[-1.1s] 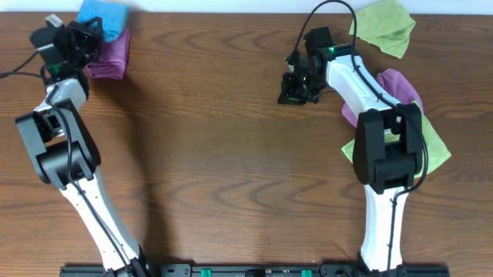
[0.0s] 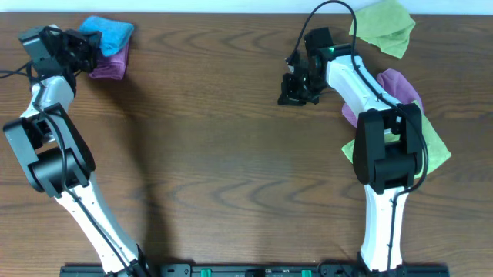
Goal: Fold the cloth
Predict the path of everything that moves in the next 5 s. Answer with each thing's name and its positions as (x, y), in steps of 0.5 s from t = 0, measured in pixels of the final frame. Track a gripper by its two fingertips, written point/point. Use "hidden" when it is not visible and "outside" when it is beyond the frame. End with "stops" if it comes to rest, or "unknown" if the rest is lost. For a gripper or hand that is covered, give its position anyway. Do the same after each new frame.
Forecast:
folded blue cloth: (106, 35) (109, 47) stops
robot's left gripper: (100, 35)/(100, 35) (104, 69)/(101, 39) (78, 73)/(78, 39) (90, 76)/(123, 53) (118, 145)/(164, 142) (128, 198)/(169, 199) (131, 219)/(170, 215) (113, 188)/(154, 181) (134, 177)/(171, 176) (138, 175)/(174, 173) (138, 175)/(174, 173)
robot's right gripper: (279, 102)/(279, 102) (275, 103)/(275, 103) (278, 103)/(278, 103) (302, 93)/(323, 92) (331, 150)/(369, 136) (335, 207)/(377, 184) (335, 218)/(375, 195) (335, 221)/(375, 199) stops

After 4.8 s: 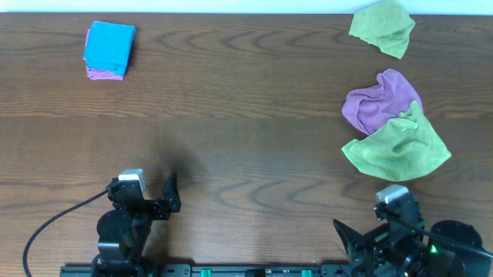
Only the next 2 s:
robot's right gripper: (335, 221)/(375, 199) (341, 201)/(385, 181) (346, 188)/(390, 179) (337, 197)/(376, 188) (337, 196)/(376, 187)

